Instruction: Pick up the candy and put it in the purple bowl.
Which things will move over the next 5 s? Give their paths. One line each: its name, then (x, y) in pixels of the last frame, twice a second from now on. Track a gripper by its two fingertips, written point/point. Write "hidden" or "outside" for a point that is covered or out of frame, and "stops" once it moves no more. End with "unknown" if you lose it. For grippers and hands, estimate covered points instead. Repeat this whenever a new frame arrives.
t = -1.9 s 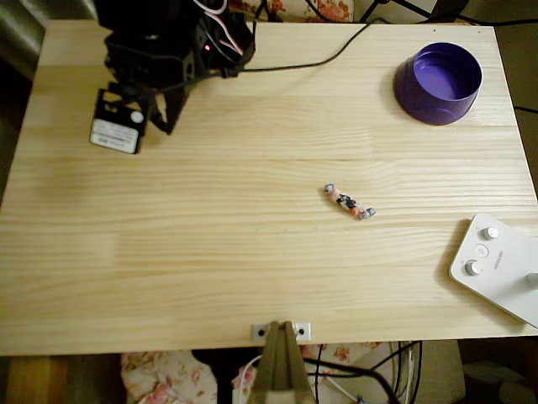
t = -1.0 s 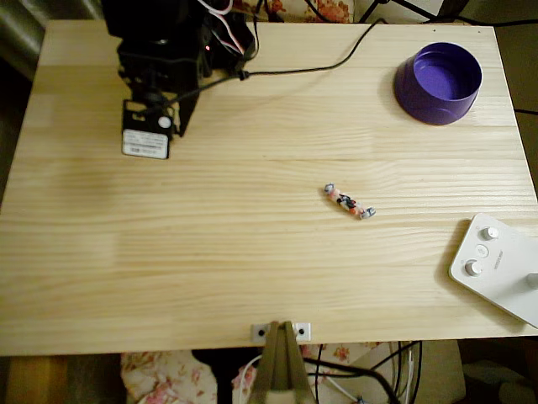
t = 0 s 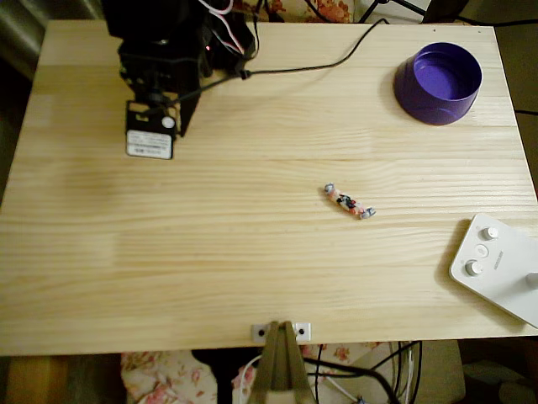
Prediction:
gripper: (181, 136)/(181, 136) (176, 135)/(176, 135) (177, 135)/(177, 135) (178, 136)/(178, 136) (177, 135)/(177, 135) (173, 139)/(173, 139) (168, 143)/(168, 143) (208, 168)/(208, 168) (279, 182)/(279, 182) (326, 177)/(324, 179) (361, 172)/(344, 190)

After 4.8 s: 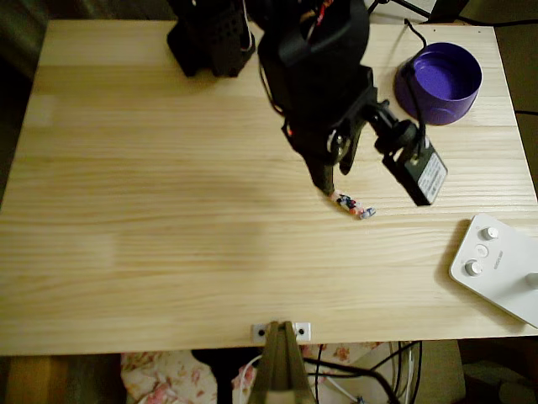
wrapped candy: (350, 203) (350, 203) (350, 203) (350, 203) (349, 202) (347, 201) (345, 200) (381, 152) (443, 63) (467, 9) (477, 32)
gripper: (346, 177)/(332, 192) (370, 160)/(351, 179) (373, 175)/(353, 196) (363, 193)/(343, 212) (358, 198)/(338, 215) (355, 199)/(342, 210) (352, 196)/(344, 203) (387, 154)/(378, 162) (449, 29)/(446, 40) outside/(478, 8) (488, 22)/(487, 33)

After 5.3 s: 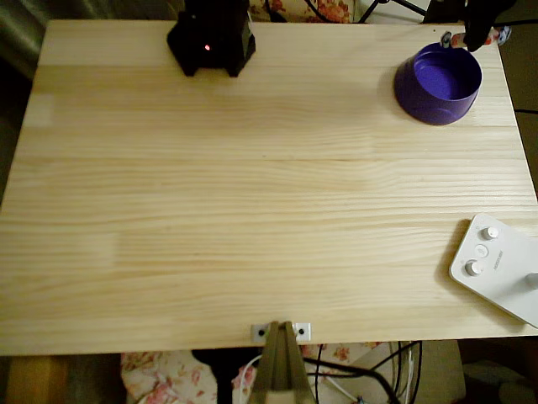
wrapped candy: (476, 38) (469, 48) (448, 66) (438, 75) stops
gripper: (488, 26)/(487, 37) (484, 31)/(483, 42) (481, 33)/(479, 57) (480, 38)/(479, 55) (467, 59)/(466, 68) (382, 120)/(376, 128) (268, 173)/(256, 176) (203, 175)/(199, 175) (171, 163)/(168, 162) (174, 157)/(170, 156) (176, 156)/(173, 155)

